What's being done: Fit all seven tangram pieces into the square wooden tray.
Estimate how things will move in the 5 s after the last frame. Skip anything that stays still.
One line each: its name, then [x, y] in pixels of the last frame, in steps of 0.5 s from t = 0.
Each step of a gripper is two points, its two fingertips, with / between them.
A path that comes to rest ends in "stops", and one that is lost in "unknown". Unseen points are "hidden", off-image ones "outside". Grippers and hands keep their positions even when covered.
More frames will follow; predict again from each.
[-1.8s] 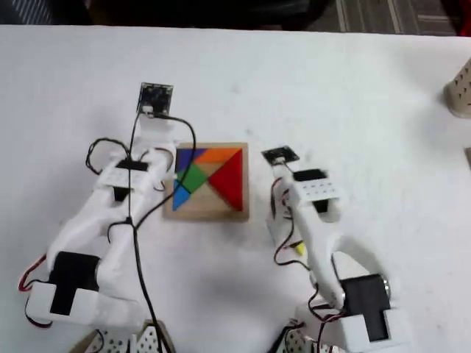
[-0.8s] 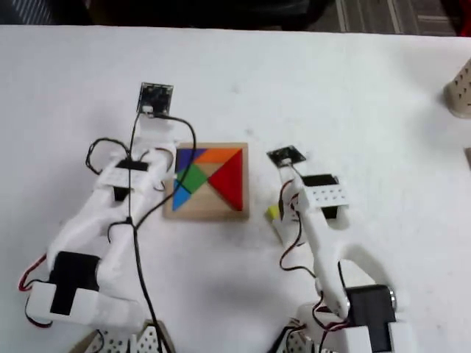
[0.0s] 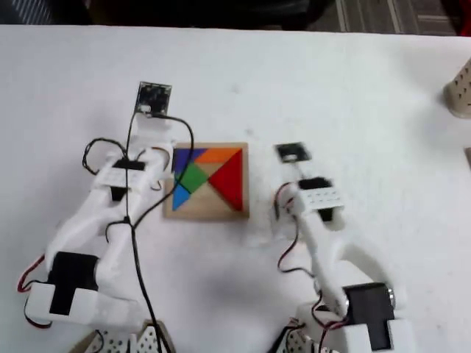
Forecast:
large yellow triangle piece: [298, 207] [302, 201] hidden [316, 202] [317, 204] hidden [316, 202] [316, 201] [316, 201] [321, 204] [325, 208]
right gripper: [290, 231]/[297, 229] [291, 221]/[298, 219] [279, 213]/[286, 211] [297, 193]/[303, 192] [295, 190]/[302, 189] [289, 193]/[296, 193] [292, 189]/[300, 189] [292, 187]/[305, 186] [291, 189]/[316, 186] [294, 200]/[325, 191] [297, 210]/[328, 195]

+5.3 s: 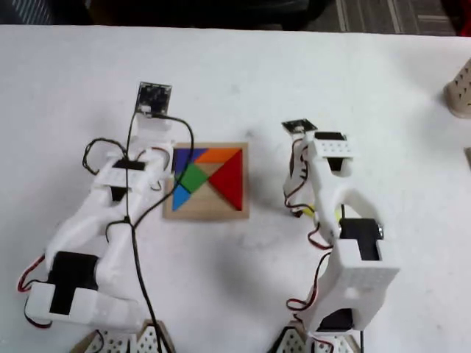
large yellow triangle piece: [324, 208] [325, 208] [327, 207] [333, 207] [315, 200] hidden hidden [229, 176] [229, 176] [230, 176] [227, 172]
left gripper: [160, 169]/[166, 171] [160, 169]/[166, 171] [160, 169]/[166, 171] [160, 169]/[166, 171] [145, 164]/[152, 165] [136, 161]/[142, 162] [128, 159]/[135, 159] [133, 158]/[139, 159] [152, 152]/[158, 154] [214, 180]/[220, 182] [228, 192]/[234, 195]
right gripper: [297, 215]/[326, 198] [299, 213]/[327, 198] [300, 212]/[329, 197] [308, 210]/[336, 196] [286, 202]/[315, 188] [249, 192]/[276, 177] [211, 183]/[234, 165] [241, 176]/[265, 157] [283, 154]/[311, 145] [299, 144]/[319, 144] [300, 143]/[318, 144]

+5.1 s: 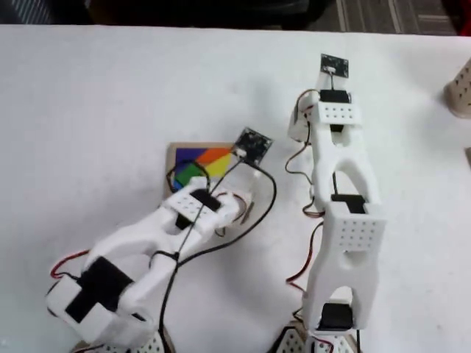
large yellow triangle piece: [226, 171] [218, 169] [212, 167] [210, 167] [210, 168] [208, 179] [206, 195] [209, 198] [213, 201] stops
left gripper: [227, 193]/[233, 196] [219, 187]/[225, 189] [200, 184]/[206, 186] [185, 170]/[191, 171] [199, 148]/[206, 149] [207, 164]/[214, 166] [205, 177]/[212, 179] [205, 175]/[211, 177] [204, 173]/[211, 175] [201, 185]/[208, 187] [198, 200]/[204, 203]

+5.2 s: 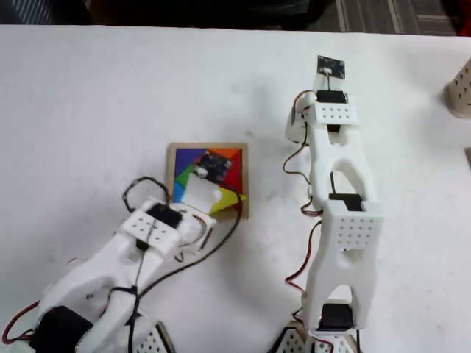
left gripper: [197, 206]/[202, 209] [178, 196]/[185, 198] [171, 189]/[178, 192] [210, 165]/[217, 168] [217, 181]/[224, 184] [207, 190]/[213, 192] [181, 178]/[187, 180] [145, 194]/[153, 196] [139, 215]/[146, 217] [136, 234]/[143, 235] [135, 240]/[143, 241]
right gripper: [298, 143]/[316, 145] [298, 143]/[316, 145] [298, 143]/[316, 145] [298, 143]/[316, 145] [298, 143]/[316, 145] [300, 148]/[316, 149] [307, 161]/[319, 161] [318, 180]/[328, 181] [319, 218]/[327, 217] [317, 242]/[324, 241] [316, 248]/[324, 247]

